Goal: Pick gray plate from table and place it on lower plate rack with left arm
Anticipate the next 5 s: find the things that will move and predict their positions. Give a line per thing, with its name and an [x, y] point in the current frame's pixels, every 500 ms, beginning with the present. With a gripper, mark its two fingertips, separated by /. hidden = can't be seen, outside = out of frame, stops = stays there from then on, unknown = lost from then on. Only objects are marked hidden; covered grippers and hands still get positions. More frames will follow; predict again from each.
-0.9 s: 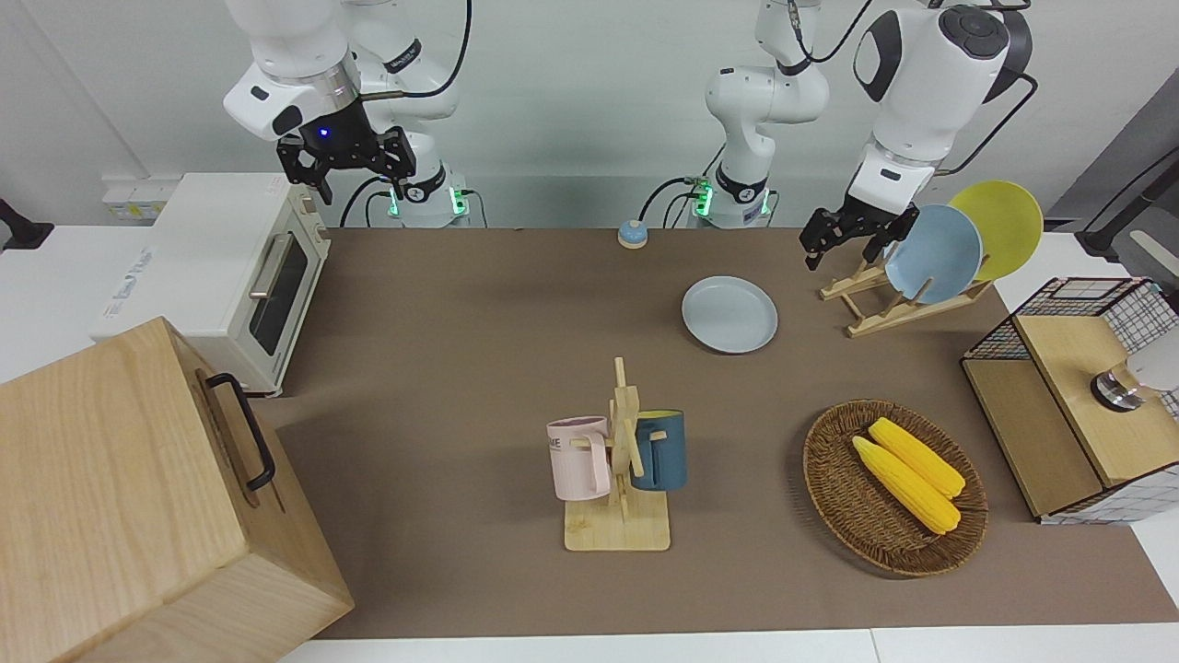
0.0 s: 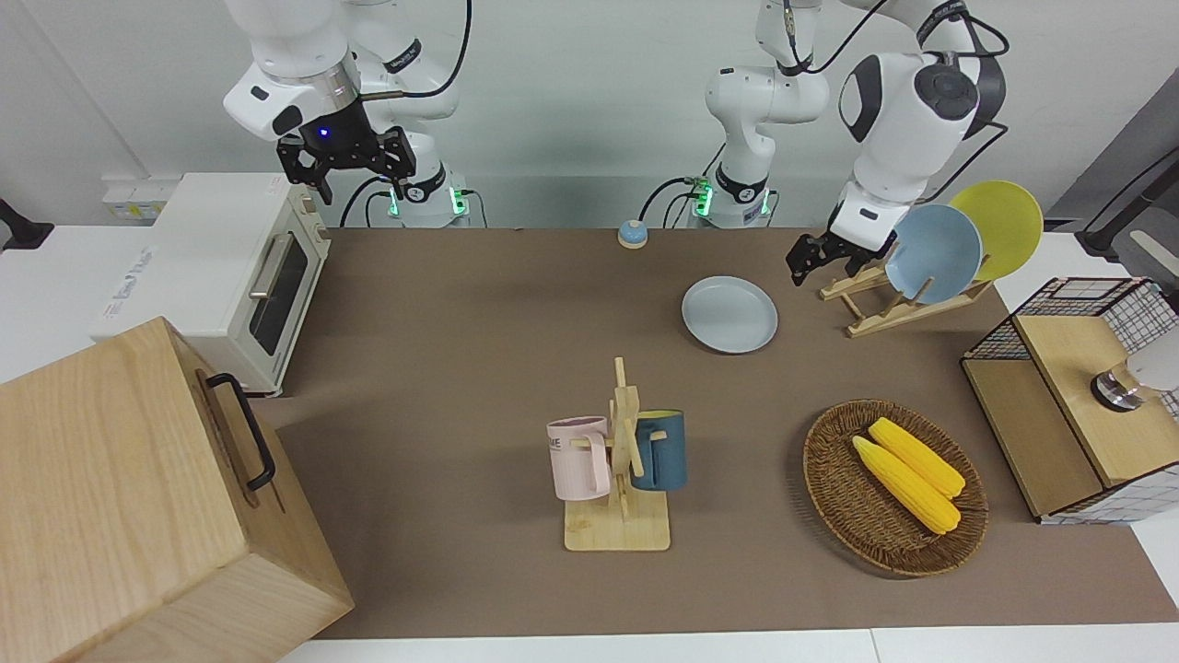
gray plate: [730, 313] [730, 313] [730, 313] [730, 313] [730, 313] [728, 314] [732, 321] [754, 319] [792, 309] [834, 280] [871, 269]
robot's left gripper: [798, 282]/[847, 273] [780, 296]/[825, 287] [766, 309]/[809, 300] [756, 311]/[797, 302] [752, 313]/[791, 305] [765, 312]/[772, 310] [773, 311]/[774, 311] [795, 300]/[797, 300] [834, 285]/[836, 285] [879, 248]/[881, 247] [912, 232]/[913, 230]

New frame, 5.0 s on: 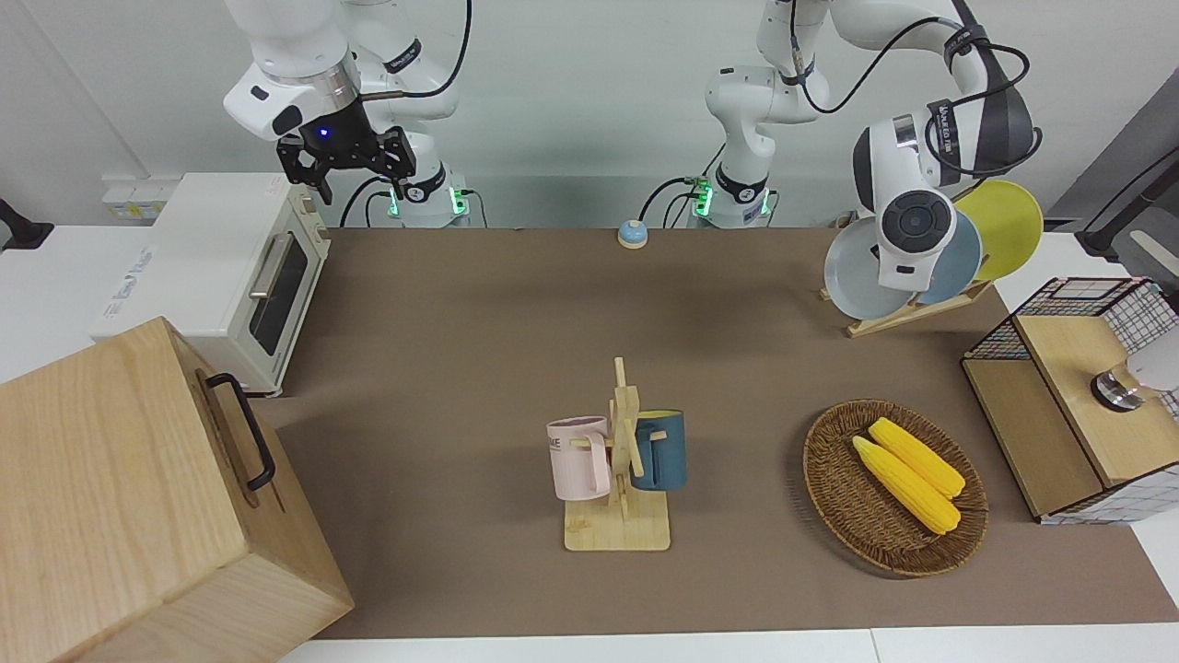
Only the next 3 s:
robot's left gripper: [912, 232]/[913, 230] [928, 230]/[929, 229] [912, 238]/[917, 233] [883, 255]/[916, 229] [833, 282]/[877, 251] [792, 291]/[844, 274] [801, 287]/[859, 280]

